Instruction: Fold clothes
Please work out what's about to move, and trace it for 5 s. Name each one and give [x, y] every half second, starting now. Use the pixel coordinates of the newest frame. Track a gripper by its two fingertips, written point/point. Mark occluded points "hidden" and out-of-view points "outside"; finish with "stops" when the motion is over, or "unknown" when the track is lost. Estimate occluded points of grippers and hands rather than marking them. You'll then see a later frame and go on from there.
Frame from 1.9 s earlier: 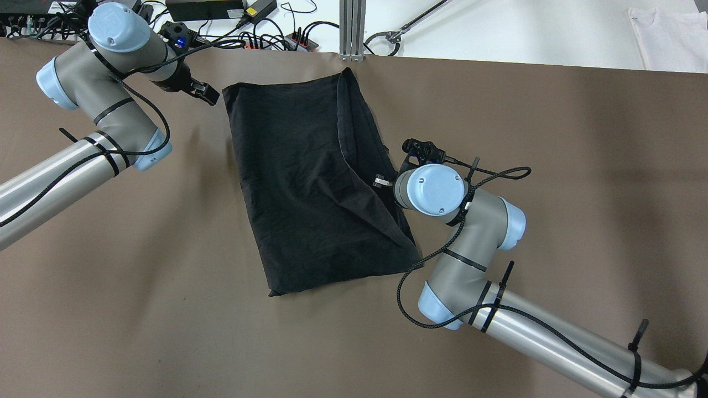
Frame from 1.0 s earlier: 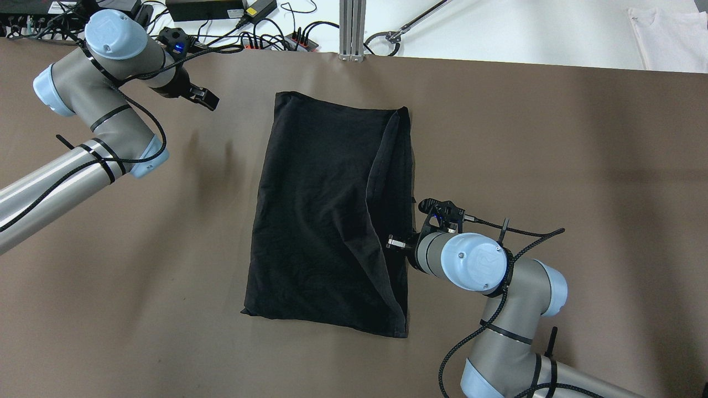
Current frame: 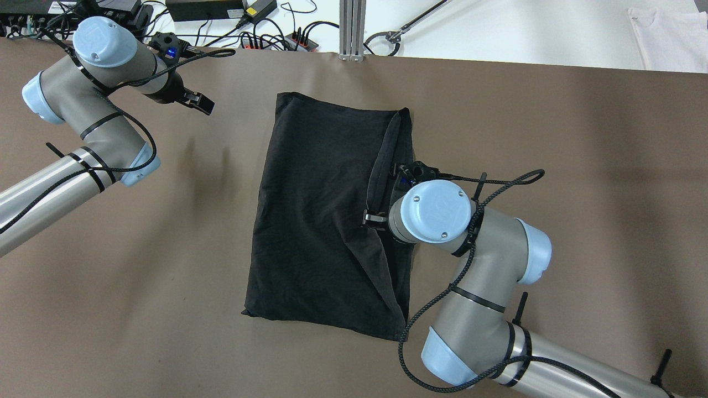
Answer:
robot's left gripper: [172, 98]/[206, 110] [174, 99]/[207, 111] [174, 99]/[207, 111] [174, 99]/[207, 111] [174, 101]/[207, 112] [176, 104]/[209, 116] [194, 133]/[229, 137] [193, 220]/[230, 219] [213, 296]/[251, 294] [225, 319]/[262, 318] [243, 320]/[260, 319]
robot's right gripper: [372, 223]/[412, 229] [354, 218]/[385, 222] [369, 222]/[376, 223] [375, 224]/[375, 224] [406, 238]/[407, 238] [412, 249]/[413, 249] [389, 244]/[423, 249] [393, 245]/[432, 257] stops

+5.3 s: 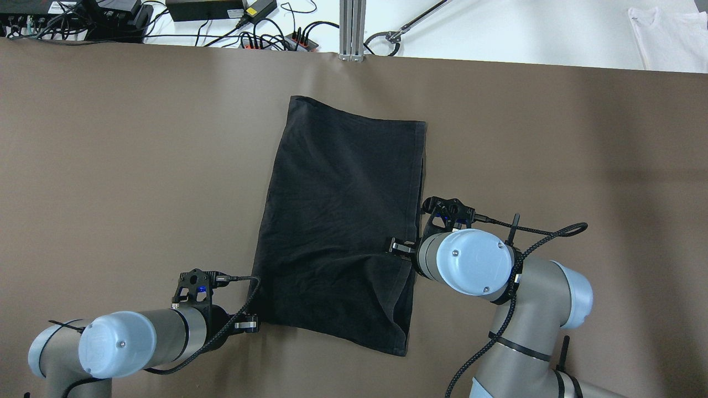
black garment: [340, 226] [340, 226] [340, 226] [340, 226] [340, 226] [340, 226] [340, 226] [341, 226] [343, 227] [350, 241] [356, 251]
robot's left gripper: [252, 320]/[254, 320] [253, 320]/[255, 320] [254, 320]/[256, 320] [254, 320]/[256, 320] [255, 320]/[257, 320] [255, 320]/[256, 320] [255, 320]/[256, 320] [255, 320]/[257, 320] [263, 318]/[265, 318] [258, 332]/[260, 332] [264, 289]/[266, 288]
robot's right gripper: [394, 251]/[433, 262] [388, 270]/[427, 283] [372, 303]/[411, 316] [373, 311]/[410, 324] [372, 310]/[407, 324] [373, 304]/[403, 319] [364, 303]/[393, 316] [375, 307]/[379, 310] [376, 305]/[381, 308] [381, 321]/[387, 324] [395, 315]/[401, 317]

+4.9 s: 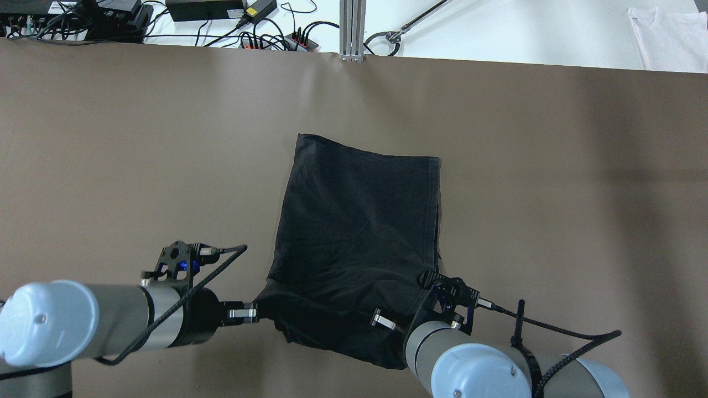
black garment: [356, 253] [359, 232] [363, 209] [363, 199] [368, 192] [368, 191] [368, 191] [368, 190] [369, 190] [370, 186] [371, 184]
robot's left gripper: [263, 299]/[265, 299] [264, 217]/[267, 217] [293, 154]/[295, 153] [290, 130]/[296, 130] [279, 125]/[315, 123] [271, 128]/[311, 126] [268, 130]/[308, 127] [265, 131]/[306, 129] [264, 132]/[304, 129] [257, 134]/[298, 131] [251, 137]/[292, 134]
robot's right gripper: [393, 320]/[399, 323] [409, 259]/[415, 262] [412, 203]/[418, 206] [411, 173]/[416, 174] [392, 140]/[420, 149] [393, 148]/[430, 160] [391, 190]/[421, 203] [392, 187]/[416, 200] [401, 174]/[405, 176] [411, 144]/[411, 145] [417, 124]/[418, 124]

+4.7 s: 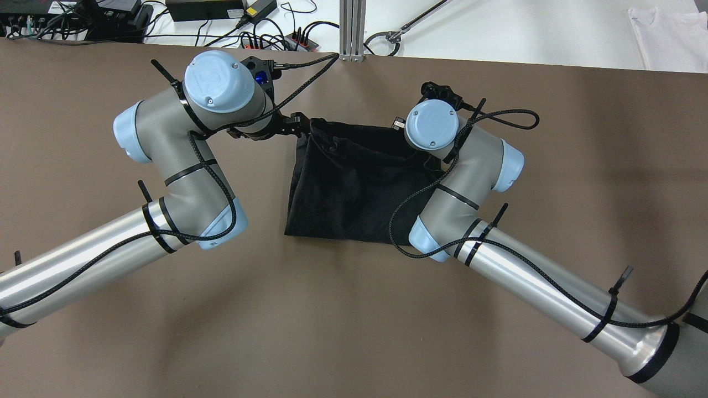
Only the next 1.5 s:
robot's left gripper: [253, 136]/[293, 134] [251, 137]/[292, 135] [205, 152]/[247, 153] [58, 145]/[106, 155]
robot's right gripper: [416, 133]/[417, 133] [409, 119]/[418, 123] [417, 140]/[453, 143] [540, 157]/[581, 144]

